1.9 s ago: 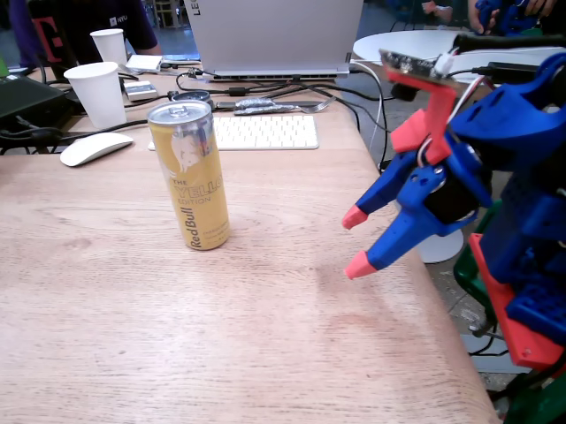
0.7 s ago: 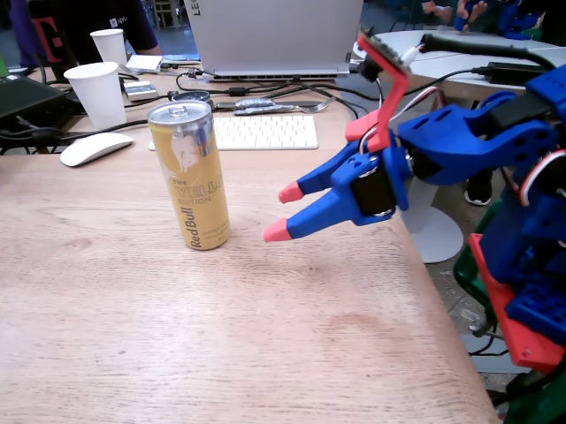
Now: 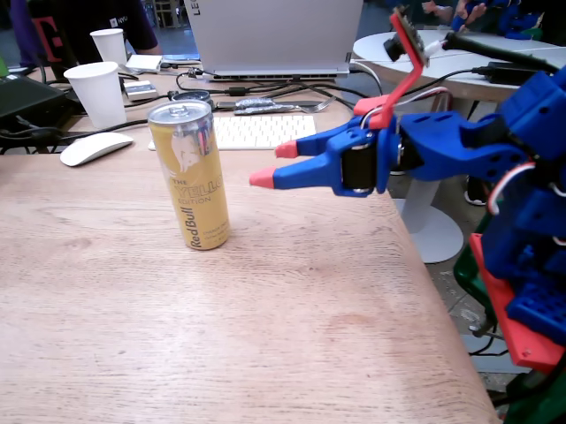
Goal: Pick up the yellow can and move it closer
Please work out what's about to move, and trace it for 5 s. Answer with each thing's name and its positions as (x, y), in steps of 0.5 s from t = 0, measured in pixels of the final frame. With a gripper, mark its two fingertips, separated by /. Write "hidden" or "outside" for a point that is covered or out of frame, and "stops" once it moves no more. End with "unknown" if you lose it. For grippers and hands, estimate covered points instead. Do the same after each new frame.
gripper: (261, 162)/(272, 160) (246, 181)/(255, 176) (253, 173)/(273, 163) (283, 145)/(318, 140) (245, 144)/(285, 139) (205, 146)/(248, 139) (166, 157)/(211, 145) (156, 156)/(201, 144) (148, 155)/(178, 146) (143, 158)/(164, 151) (142, 150)/(163, 144)

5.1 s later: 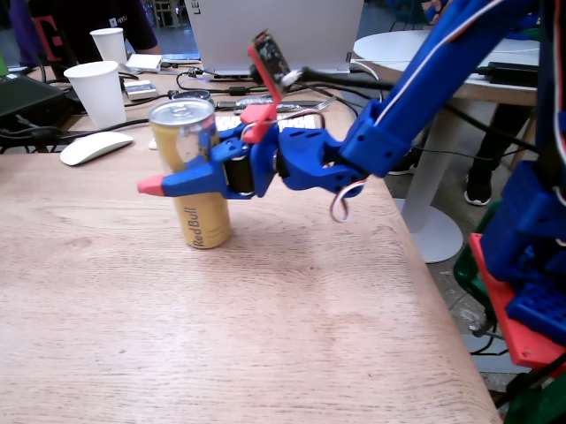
yellow Red Bull can: (192, 173) (215, 177) (219, 166) (319, 145) (328, 169) (336, 193) (340, 220) (337, 202) stops
gripper: (147, 149)/(168, 143) (173, 155)/(190, 149) (174, 148)/(190, 140) (272, 125)/(278, 120) (287, 169)/(294, 159) (292, 182)/(298, 171) (297, 207)/(303, 193) (294, 190)/(300, 178) stops

